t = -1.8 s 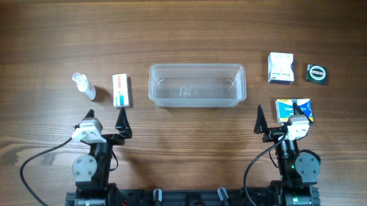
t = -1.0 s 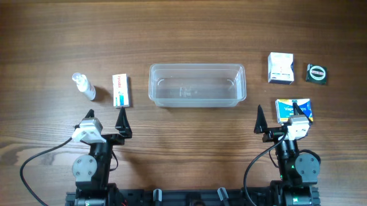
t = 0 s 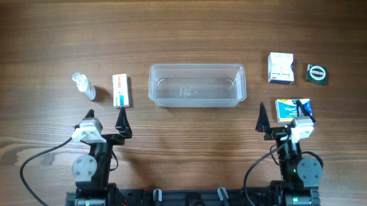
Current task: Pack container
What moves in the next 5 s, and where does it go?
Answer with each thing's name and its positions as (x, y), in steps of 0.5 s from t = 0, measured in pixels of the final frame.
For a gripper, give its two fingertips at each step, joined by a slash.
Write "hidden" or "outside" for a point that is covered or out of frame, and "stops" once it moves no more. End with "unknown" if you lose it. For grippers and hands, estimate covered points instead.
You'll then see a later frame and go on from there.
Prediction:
white and navy box: (281, 68) (281, 68) (281, 68) (281, 68) (281, 68) (281, 68) (281, 68) (282, 66) (272, 57) (240, 68) (227, 82)
robot's right gripper: (264, 103)/(297, 100) (297, 80)/(339, 84) (271, 43)/(305, 40) (274, 49)/(303, 51) (271, 59)/(297, 62) (269, 67)/(294, 67) (268, 67)/(292, 67) (272, 68)/(288, 68) (267, 50)/(283, 54) (222, 67)/(241, 69) (221, 81)/(240, 84)

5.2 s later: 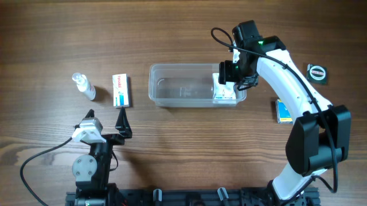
blue VapoDrops box: (294, 111) (294, 111) (294, 111) (294, 111) (294, 110) (295, 109) (296, 110) (296, 110) (296, 110) (296, 110) (289, 97)
robot's right gripper: (220, 81)/(240, 82) (219, 61)/(244, 62) (292, 79)/(324, 85) (285, 106)/(313, 106) (284, 106)/(310, 104) (286, 103)/(313, 102) (286, 105)/(314, 105) (284, 73)/(304, 92) (304, 95)/(309, 120) (297, 97)/(304, 122) (290, 102)/(297, 127)

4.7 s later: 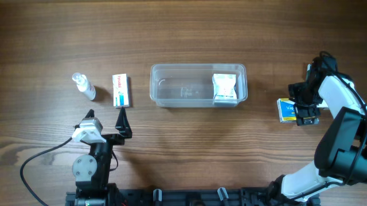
blue VapoDrops box: (296, 110) (283, 85) (271, 60) (254, 50) (229, 78) (228, 80) (227, 83) stops
robot's right gripper: (293, 98)/(299, 122) (290, 103)/(296, 125) (293, 94)/(302, 112) (228, 53)/(247, 61) (218, 82)/(240, 83) (218, 82)/(240, 83) (217, 73)/(243, 74) (271, 35)/(300, 43) (325, 43)/(357, 51) (311, 65)/(339, 69) (306, 67)/(332, 72)

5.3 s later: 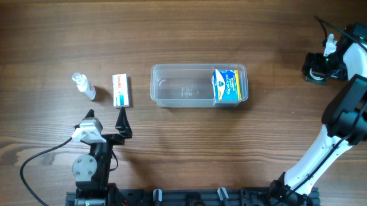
small dark green box: (317, 74) (315, 74) (313, 76) (266, 50) (213, 71) (207, 87) (202, 87) stops
robot's right gripper: (303, 70)/(329, 75) (306, 72)/(324, 76) (306, 75)/(321, 79) (271, 40)/(286, 43) (202, 75)/(219, 75) (198, 82)/(214, 82) (194, 88)/(210, 87) (193, 85)/(211, 84) (266, 39)/(295, 48) (306, 40)/(332, 55) (307, 44)/(333, 58)

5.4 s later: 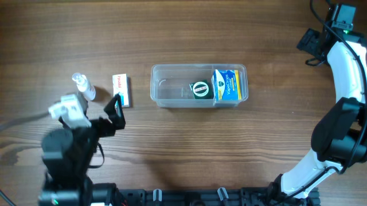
white Panadol box: (121, 90) (121, 90) (121, 90) (121, 90) (121, 90) (121, 90) (119, 87) (128, 69) (175, 81) (177, 92) (177, 92)
robot's left gripper: (88, 101)/(118, 96) (108, 92)/(133, 82) (105, 94)/(130, 85) (108, 99)/(133, 92) (108, 96)/(133, 91) (109, 98)/(134, 93) (114, 96)/(129, 93) (113, 75)/(124, 73) (163, 61)/(178, 64) (156, 70)/(183, 70) (67, 69)/(99, 55)

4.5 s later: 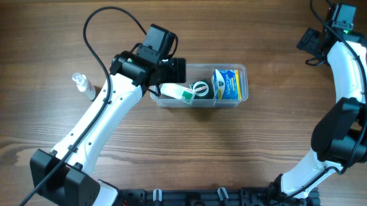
small white bottle: (84, 86) (84, 86) (84, 86) (84, 86) (84, 86) (84, 86) (84, 86) (82, 87) (98, 76) (151, 62) (157, 85)
robot's left gripper: (156, 70)/(183, 70) (67, 69)/(99, 55) (59, 91)/(89, 79) (67, 89)/(95, 80) (65, 91)/(92, 83) (68, 88)/(91, 82) (73, 89)/(92, 84) (79, 86)/(86, 84) (84, 73)/(92, 71) (154, 57)/(162, 59) (165, 72)/(173, 75)

